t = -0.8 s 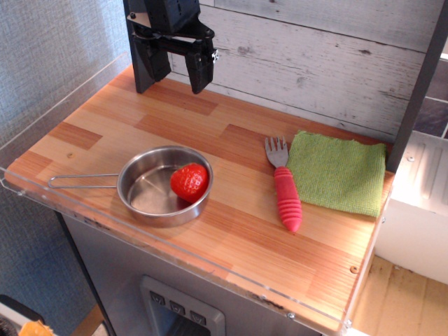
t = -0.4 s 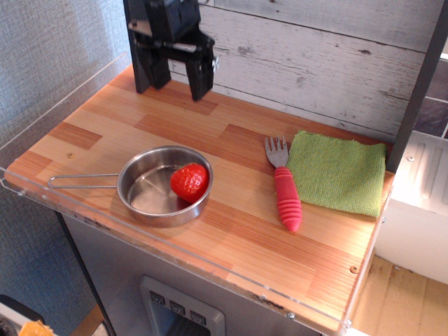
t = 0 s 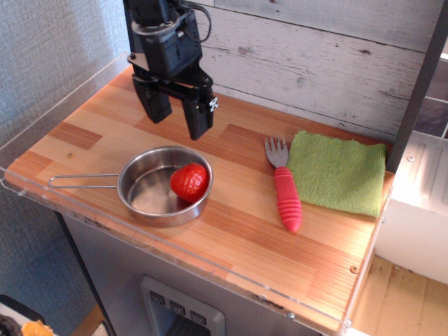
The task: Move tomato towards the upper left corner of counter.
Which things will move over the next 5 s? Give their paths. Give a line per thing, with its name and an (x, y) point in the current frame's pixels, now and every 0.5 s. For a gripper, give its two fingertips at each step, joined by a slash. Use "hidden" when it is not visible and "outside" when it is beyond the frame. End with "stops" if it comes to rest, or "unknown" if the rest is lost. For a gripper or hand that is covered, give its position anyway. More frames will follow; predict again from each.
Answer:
red toy strawberry: (190, 183) (190, 183) (189, 183) (184, 180) (186, 173) (155, 130) (129, 113) (115, 112) (120, 115) (125, 116) (127, 113)
black robot gripper: (160, 120)/(197, 137) (164, 146)/(200, 168) (164, 165)/(198, 191) (159, 174)/(190, 200) (165, 176)/(194, 200) (137, 137)/(166, 159) (110, 122)/(140, 140) (96, 120)/(125, 136) (97, 123)/(129, 140) (92, 108)/(128, 125) (90, 94)/(134, 113)

